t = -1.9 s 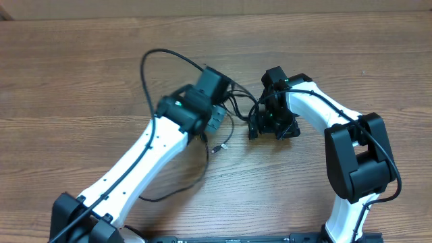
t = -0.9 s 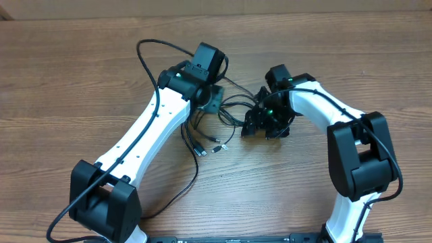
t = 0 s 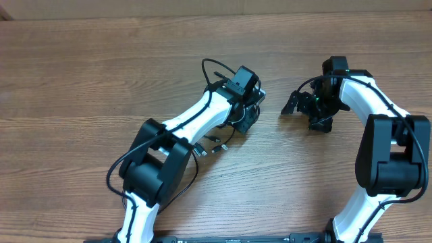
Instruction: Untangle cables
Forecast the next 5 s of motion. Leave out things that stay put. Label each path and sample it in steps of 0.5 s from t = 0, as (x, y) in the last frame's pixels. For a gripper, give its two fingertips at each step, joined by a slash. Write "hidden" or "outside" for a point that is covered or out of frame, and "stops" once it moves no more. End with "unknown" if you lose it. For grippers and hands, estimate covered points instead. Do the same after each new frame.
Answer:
robot's left gripper: (240, 120)/(248, 125) (242, 121)/(242, 121) (238, 117)/(243, 121) (237, 122)/(240, 126) (238, 124)/(238, 125) (232, 117)/(232, 117) (219, 106)/(219, 106) (209, 106)/(210, 106) (201, 103)/(205, 103) (197, 101)/(202, 102) (195, 101)/(201, 102)
robot's right gripper: (283, 113)/(308, 126) (283, 107)/(307, 120) (276, 107)/(297, 123) (275, 107)/(296, 123) (276, 110)/(297, 126) (267, 113)/(289, 128) (243, 116)/(267, 126) (239, 121)/(251, 126) (229, 113)/(241, 117) (219, 118)/(225, 119) (210, 110)/(218, 111)

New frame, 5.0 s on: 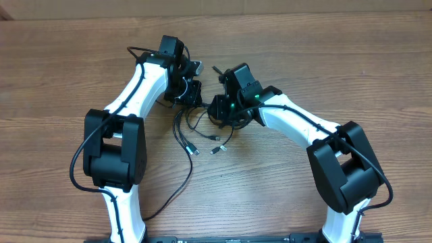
short black cable: (214, 111) (214, 111) (214, 111) (215, 112) (220, 114) (222, 115) (223, 120) (226, 122) (227, 125) stops
long black cable with silver plugs: (186, 153) (186, 153) (186, 153) (187, 154) (190, 158) (191, 159) (191, 163) (193, 165) (194, 167) stops
black cable with white tag: (219, 122) (219, 122) (219, 122) (220, 123) (223, 126) (225, 127) (225, 130) (225, 131) stops
robot's left gripper: (195, 101)/(201, 102) (193, 101)/(200, 102) (194, 103)/(197, 103) (182, 104)/(188, 104) (211, 109)/(212, 109) (205, 111)/(206, 111) (201, 120)/(203, 120) (211, 126)/(212, 126) (204, 133)/(206, 133) (204, 139)/(206, 140) (203, 145)/(205, 145)
robot's right gripper: (210, 110)/(218, 111) (215, 100)/(222, 102) (241, 105)/(248, 107) (234, 106)/(240, 108) (229, 103)/(236, 106) (216, 108)/(224, 110) (219, 119)/(227, 121) (215, 116)/(225, 119) (224, 125)/(232, 127) (221, 107)/(232, 110) (230, 103)/(244, 107)

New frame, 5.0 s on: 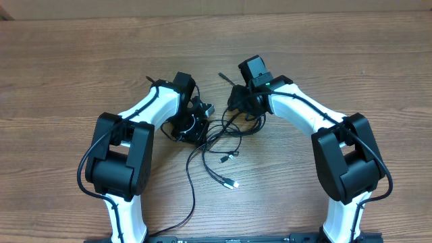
robot's left gripper: (203, 145)/(205, 145) (201, 143)/(205, 143) (201, 142)/(205, 143) (199, 135)/(208, 137) (202, 134)/(211, 137) (211, 127)/(219, 132) (202, 123)/(214, 128) (184, 119)/(200, 124) (160, 117)/(177, 118) stops
robot's right gripper: (230, 103)/(244, 107) (255, 110)/(271, 114) (265, 110)/(278, 112) (268, 117)/(283, 119) (247, 129)/(260, 133) (245, 134)/(251, 137) (246, 134)/(246, 134) (250, 129)/(250, 129) (251, 128)/(251, 128) (236, 110)/(236, 110) (233, 117)/(241, 120)

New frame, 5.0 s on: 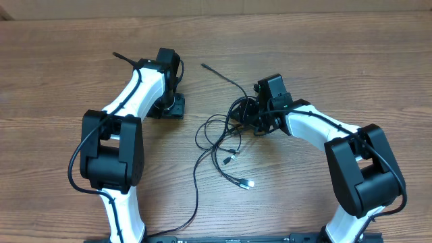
short black cable: (229, 124) (227, 123) (223, 126) (220, 127) (215, 128) (209, 126) (204, 132) (202, 143) stops
long black cable with silver plugs: (198, 166) (197, 165) (196, 163) (195, 163) (193, 165) (189, 169) (186, 173) stops
black cable with white tag: (221, 133) (220, 133) (221, 130) (221, 130) (219, 132) (212, 133) (206, 134) stops
robot's left gripper: (160, 117)/(178, 118) (159, 118)/(173, 116) (175, 98)/(185, 99) (207, 96)/(218, 104) (214, 106)/(215, 106) (192, 113)/(204, 114) (172, 127)/(191, 127) (171, 127)/(187, 124) (196, 121)/(208, 119) (221, 113)/(237, 112) (222, 112)/(239, 111)
robot's right gripper: (233, 117)/(241, 120) (227, 120)/(227, 120) (227, 108)/(227, 108) (222, 108)/(222, 108) (223, 106)/(223, 106) (245, 93)/(245, 93) (250, 84)/(250, 84) (261, 101)/(268, 94) (268, 101)/(287, 99) (272, 101)/(295, 102) (274, 100)/(296, 102)

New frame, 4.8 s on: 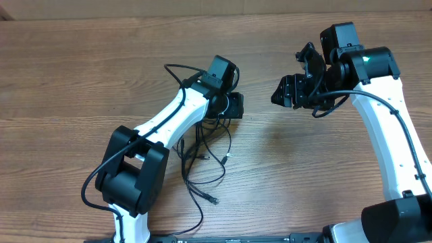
short black cable: (202, 143) (202, 143) (201, 144) (220, 121) (240, 84) (233, 37) (146, 76) (109, 73) (80, 85) (67, 103) (73, 105)
long black cable with silver plugs: (187, 175) (187, 175) (187, 176) (197, 169) (204, 165) stops
black cable with white tag: (205, 136) (205, 136) (205, 137) (214, 126) (221, 116) stops
robot's left gripper: (225, 111)/(242, 110) (223, 114)/(238, 112) (231, 117)/(239, 115) (251, 92)/(251, 92) (260, 55)/(260, 55) (225, 15)/(225, 15) (133, 12)/(134, 12) (89, 19)/(89, 19) (26, 52)/(26, 52) (21, 95)/(46, 73) (56, 102)/(79, 78)
robot's right gripper: (274, 100)/(296, 102) (274, 100)/(297, 102) (275, 101)/(298, 103) (275, 99)/(302, 101) (267, 89)/(292, 94) (260, 93)/(285, 99) (262, 94)/(287, 99) (269, 90)/(297, 92) stops

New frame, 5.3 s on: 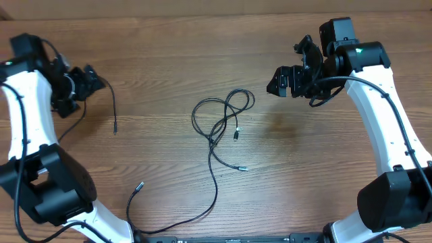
robot's left gripper: (82, 107)/(106, 86) (102, 122)/(129, 108) (75, 134)/(104, 121) (70, 132)/(100, 116) (115, 113)/(138, 103) (172, 141)/(175, 140) (185, 180)/(196, 182) (180, 202)/(211, 214) (177, 208)/(200, 216) (191, 206)/(191, 206) (197, 162)/(197, 162)

